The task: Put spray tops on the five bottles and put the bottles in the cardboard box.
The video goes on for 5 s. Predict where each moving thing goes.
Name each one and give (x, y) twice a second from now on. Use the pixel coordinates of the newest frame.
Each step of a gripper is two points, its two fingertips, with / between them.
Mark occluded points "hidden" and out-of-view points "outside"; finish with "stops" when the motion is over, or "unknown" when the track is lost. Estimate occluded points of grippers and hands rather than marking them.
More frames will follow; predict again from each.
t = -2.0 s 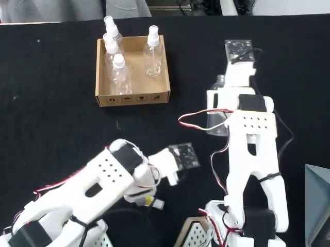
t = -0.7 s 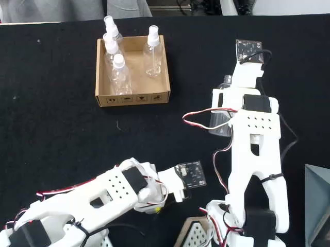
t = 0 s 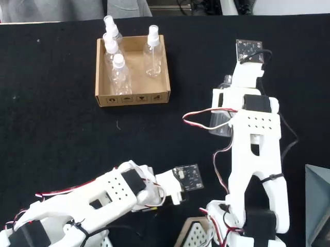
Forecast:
white spray top with tube: hidden hidden hidden (138, 192) (138, 193) (137, 193) (134, 192) (131, 189) (130, 180) (129, 172) (126, 159)
left gripper: (154, 210)/(151, 195) (154, 205)/(150, 191) (153, 199)/(150, 187) (154, 197)/(151, 186) (155, 197)/(153, 188) (155, 195)/(152, 187) (154, 192)/(150, 184) (152, 184)/(147, 178) (150, 170)/(144, 164) (148, 154)/(140, 150) (140, 134)/(130, 132)
right gripper: (213, 105)/(234, 108) (213, 105)/(234, 108) (213, 105)/(234, 108) (213, 105)/(234, 108) (213, 105)/(234, 108) (213, 105)/(234, 108) (213, 105)/(234, 108) (213, 105)/(234, 108) (213, 106)/(234, 108) (212, 106)/(233, 109) (206, 106)/(228, 108)

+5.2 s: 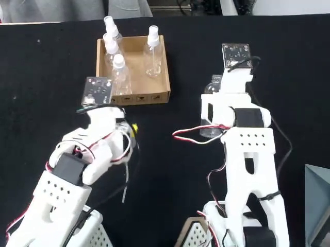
white spray top with tube: (124, 153) (120, 141) (115, 130) (111, 123) (106, 119) (101, 116) (98, 114) (95, 113) (85, 110) stops
clear plastic bottle: (213, 109) (211, 110) (208, 111) (202, 113) (194, 115) (187, 116) (183, 117) (179, 117) (168, 123) (165, 126) (164, 129)
left gripper: (135, 125)/(125, 124) (123, 115)/(114, 115) (111, 104)/(103, 106) (101, 99)/(94, 102) (92, 97)/(86, 101) (85, 95)/(80, 99) (80, 94)/(75, 99) (75, 94)/(71, 99) (61, 94)/(60, 99) stops
right gripper: (203, 106)/(225, 108) (200, 107)/(222, 109) (198, 109)/(219, 110) (191, 111)/(213, 111) (183, 114)/(205, 112) (176, 117)/(197, 113) (172, 118)/(193, 112) (168, 119)/(189, 112) (158, 127)/(178, 117) (156, 131)/(173, 118) (154, 134)/(170, 119)

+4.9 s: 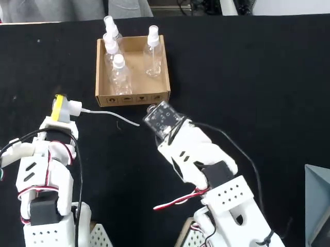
white spray top with tube: (84, 110) (84, 110) (84, 110) (83, 110) (78, 110) (73, 109) (81, 109) (95, 113) (108, 114) (121, 119) (131, 121)
clear plastic bottle: (165, 128) (159, 134) stops
left gripper: (59, 94)/(58, 99) (59, 94)/(58, 99) (59, 94)/(58, 99) (59, 94)/(58, 100) (53, 95)/(53, 100) (47, 94)/(47, 100) (56, 93)/(55, 98) (74, 95)/(71, 100) (90, 95)/(85, 99) (106, 99)/(99, 103) (117, 103)/(109, 107)
right gripper: (156, 133)/(172, 118) (150, 139)/(163, 122) (149, 138)/(162, 121) (149, 138)/(161, 120) (149, 138)/(160, 120) stops

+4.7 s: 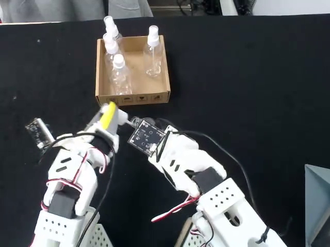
white spray top with tube: (128, 121) (133, 121) (139, 121) (139, 120) (140, 117) (142, 113) (144, 113) (150, 120) (157, 129) stops
clear plastic bottle: (158, 133) (158, 132) (157, 132) (157, 132) (155, 131) (155, 126) (155, 125) (155, 122) (154, 119) stops
left gripper: (113, 102)/(106, 105) (119, 104)/(111, 108) (132, 103)/(116, 111) (126, 100)/(108, 109) (104, 90)/(85, 104) (101, 91)/(81, 105) (121, 99)/(101, 108) (135, 107)/(113, 112) (145, 113)/(123, 116) (131, 107)/(109, 112) (122, 106)/(98, 110)
right gripper: (147, 137)/(158, 119) (147, 137)/(159, 118) (146, 136)/(158, 117) (146, 136)/(158, 117) (144, 136)/(159, 116) (143, 133)/(161, 111) stops

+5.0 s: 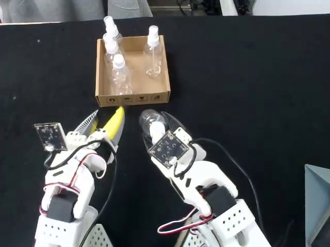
white spray top with tube: (157, 130) (161, 128) (165, 125) (175, 118) (180, 111) (177, 99) hidden hidden (156, 71) (154, 68) (153, 67)
clear plastic bottle: (152, 121) (156, 120) (159, 120) (169, 112) (173, 104) (172, 97) (168, 89) (163, 84) (158, 79) (154, 75) (152, 73)
left gripper: (122, 106)/(98, 110) (113, 110)/(90, 115) (103, 114)/(82, 121) (100, 115)/(79, 123) stops
right gripper: (142, 132)/(161, 112) (146, 131)/(165, 111) (149, 129)/(170, 110) (158, 121)/(181, 102) (161, 113)/(187, 95) (158, 105)/(183, 87) (154, 95)/(178, 82) (149, 89)/(173, 78) (145, 83)/(168, 74) (141, 77)/(163, 69) (139, 74)/(162, 67)

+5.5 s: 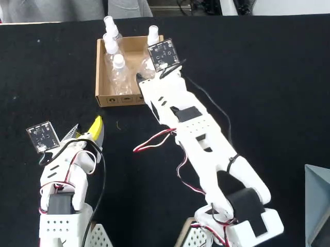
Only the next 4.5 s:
white spray top with tube: (152, 65) (151, 63) (156, 60) (158, 61) hidden hidden hidden hidden hidden hidden
clear plastic bottle: (150, 72) (150, 72) (155, 71) (156, 74) (156, 76) (157, 77) stops
right gripper: (138, 74)/(160, 66) (138, 73)/(160, 66) (144, 72)/(166, 66) (146, 75)/(167, 68) (146, 78)/(167, 71) (146, 80)/(167, 73) (145, 81)/(167, 75) (145, 82)/(167, 75) (145, 83)/(168, 75) (147, 85)/(170, 76)

